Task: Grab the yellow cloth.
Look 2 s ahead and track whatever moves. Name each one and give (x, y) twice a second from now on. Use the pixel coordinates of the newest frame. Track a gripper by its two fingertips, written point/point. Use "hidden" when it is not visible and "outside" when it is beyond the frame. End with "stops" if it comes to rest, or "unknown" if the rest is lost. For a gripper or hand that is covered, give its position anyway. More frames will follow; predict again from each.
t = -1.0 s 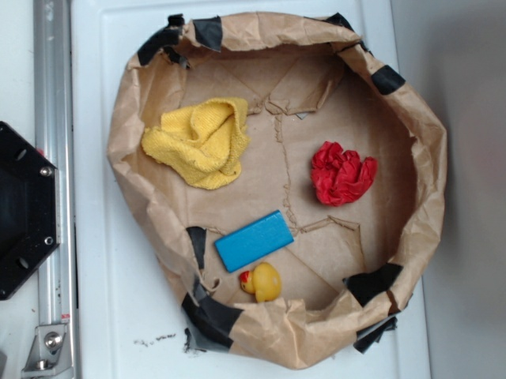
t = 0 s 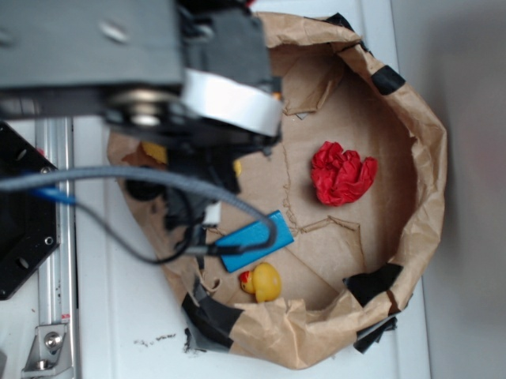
yellow cloth: (199, 142) hidden (199, 142) (201, 140) (219, 145)
black robot gripper: (150, 133)/(241, 120) (167, 146)/(239, 134) (190, 140)/(231, 133) (203, 137)/(222, 134) (215, 140)/(232, 137)

